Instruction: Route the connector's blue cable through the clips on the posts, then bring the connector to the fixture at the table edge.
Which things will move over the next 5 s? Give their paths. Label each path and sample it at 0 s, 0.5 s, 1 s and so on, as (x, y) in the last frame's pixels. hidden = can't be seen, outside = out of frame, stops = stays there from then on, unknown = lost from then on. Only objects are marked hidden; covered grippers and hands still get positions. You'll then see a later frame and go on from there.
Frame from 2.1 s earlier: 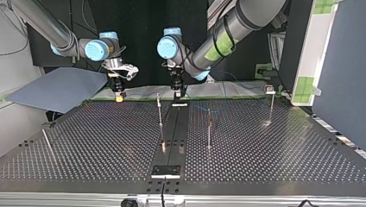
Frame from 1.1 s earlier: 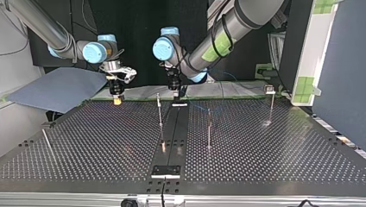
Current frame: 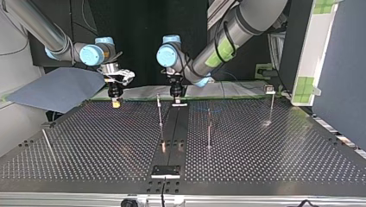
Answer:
robot's left gripper: (178, 102) (177, 107) (179, 111) (180, 114) (180, 116) (181, 119) (181, 120) (179, 118) (176, 112) (171, 101) (168, 93)
robot's right gripper: (118, 103) (117, 105) (114, 108) (112, 111) (115, 111) (117, 110) (116, 111) (118, 110) stops

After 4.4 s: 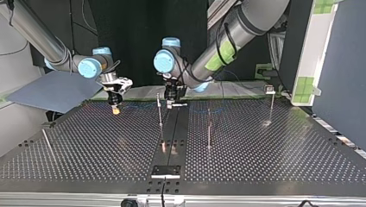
robot's left gripper: (171, 104) (169, 93) (166, 93) (163, 92) (161, 91) (160, 90) (158, 86) (161, 83) (167, 81) (175, 75) (186, 65)

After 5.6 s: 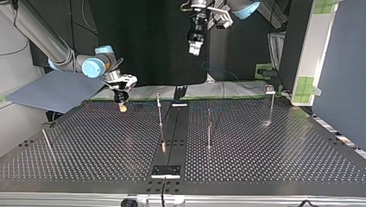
blue cable with connector: (201, 111) (201, 111) (199, 112) (195, 112) (193, 112) (191, 112) (189, 111) (184, 109) (185, 113) (185, 114) (182, 108)
robot's left gripper: (194, 53) (203, 43) (211, 32) (208, 29) (208, 30) (208, 31) (209, 33) (210, 35) (212, 37) (214, 37) (215, 37)
robot's right gripper: (125, 107) (123, 107) (111, 111) (99, 117) (87, 118) (82, 117) (73, 112) (54, 113) (57, 118) (57, 119) (45, 120)

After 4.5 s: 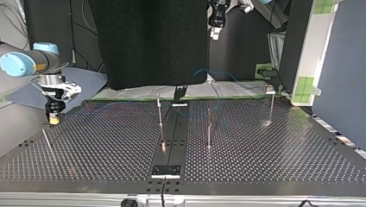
robot's left gripper: (214, 37) (215, 37) (218, 38) (221, 38) stops
robot's right gripper: (57, 119) (45, 120) (42, 122) (50, 119) (47, 119) (49, 121) (49, 122) stops

